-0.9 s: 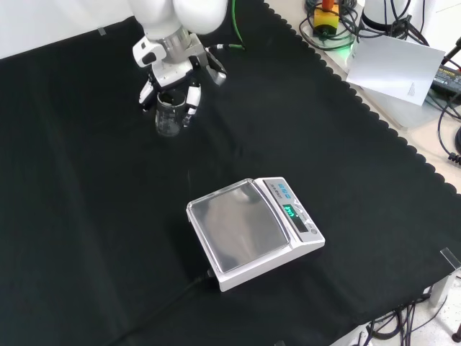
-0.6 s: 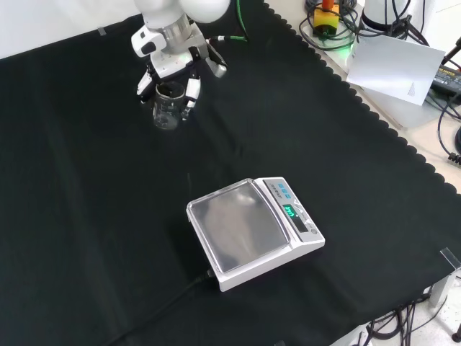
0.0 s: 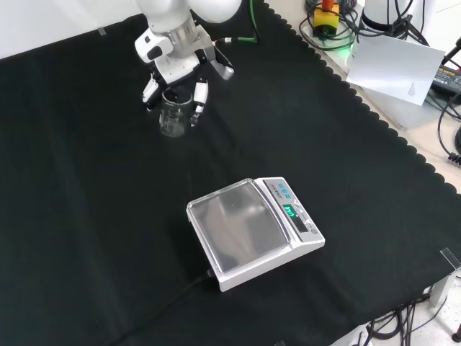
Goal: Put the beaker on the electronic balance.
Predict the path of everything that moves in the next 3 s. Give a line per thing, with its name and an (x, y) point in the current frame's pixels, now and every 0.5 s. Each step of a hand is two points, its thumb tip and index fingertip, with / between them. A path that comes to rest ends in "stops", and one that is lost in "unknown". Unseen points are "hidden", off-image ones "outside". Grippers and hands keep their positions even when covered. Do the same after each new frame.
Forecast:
clear glass beaker: (175, 112) (200, 145) (232, 176) (235, 189) (234, 190) (233, 194) (232, 197)
white five-fingered robot hand: (192, 123)/(151, 110) (223, 154)/(175, 146) (256, 179)/(212, 182) (258, 193)/(216, 199) (256, 193)/(214, 204) (261, 190)/(206, 205) (266, 187)/(197, 205)

